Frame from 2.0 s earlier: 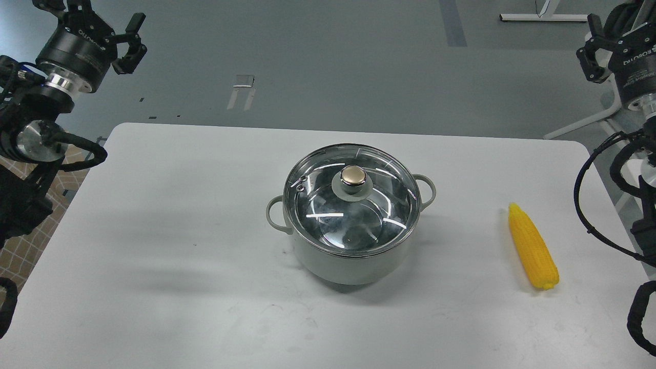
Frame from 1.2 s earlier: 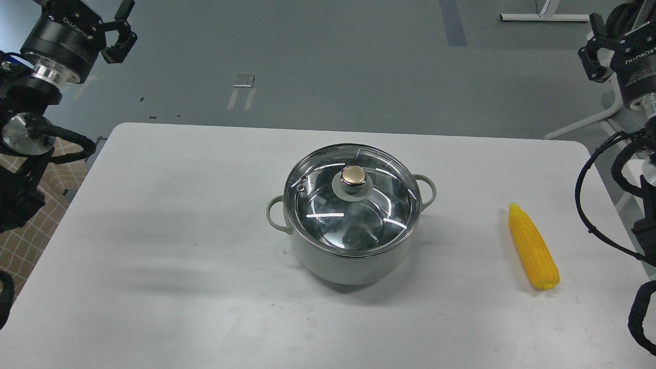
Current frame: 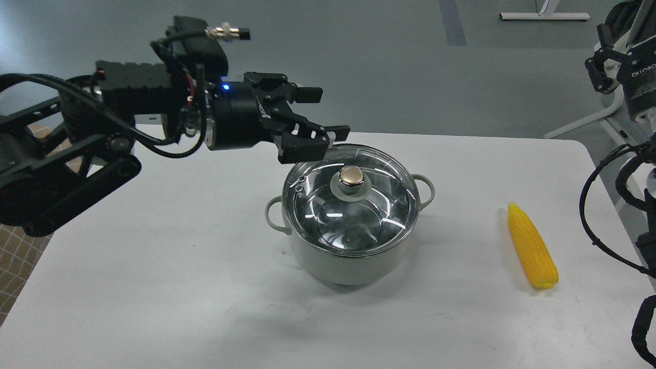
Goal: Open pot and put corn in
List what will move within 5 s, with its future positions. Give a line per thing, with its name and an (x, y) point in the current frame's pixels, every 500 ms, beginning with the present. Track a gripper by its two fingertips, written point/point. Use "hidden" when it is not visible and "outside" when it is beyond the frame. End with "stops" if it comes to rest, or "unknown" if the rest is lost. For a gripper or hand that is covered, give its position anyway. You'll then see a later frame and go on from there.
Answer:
glass pot lid with gold knob: (352, 199) (352, 199) (352, 199) (351, 198) (350, 196) (339, 179) (215, 143) (140, 194) (152, 215) (150, 221) (154, 222)
robot's left gripper: (346, 129)/(321, 96) (359, 191)/(341, 153) (362, 190)/(343, 159) (364, 186)/(348, 161) (362, 184)/(353, 170) (366, 170)/(356, 155) (210, 126)/(198, 116) (148, 180)/(135, 174) (156, 196)/(143, 192) (157, 208)/(130, 200) (159, 198)/(129, 192)
robot's right gripper: outside/(605, 25) outside/(617, 32) outside/(621, 32) outside/(622, 28) outside/(622, 23) outside/(621, 24) outside/(620, 25) outside/(619, 31) outside/(616, 34) outside/(607, 48) outside/(607, 60)

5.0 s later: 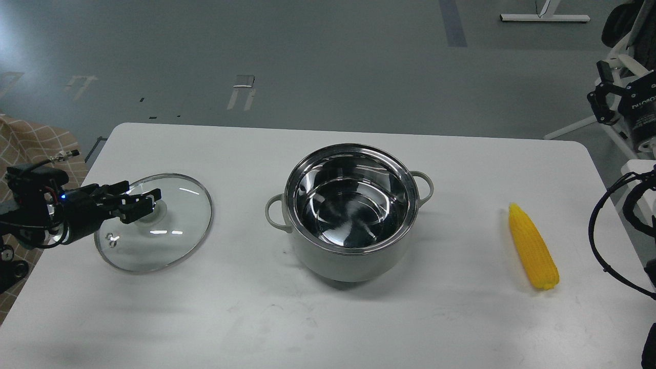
yellow corn cob: (533, 247) (533, 247) (533, 247) (533, 247) (526, 247) (531, 249) (535, 157) (384, 150) (347, 180) (348, 196) (356, 212)
robot's left gripper: (159, 196)/(129, 189) (158, 29)/(139, 47) outside outside outside outside outside outside outside outside outside
robot's right gripper: outside/(606, 61) (602, 56)/(592, 94) (534, 133)/(565, 142) (509, 217)/(548, 213) (509, 235)/(543, 233) (515, 239)/(515, 239) (512, 129)/(512, 129) (352, 126)/(352, 126) (314, 173)/(333, 164) (315, 182)/(349, 163) (351, 47)/(388, 51)

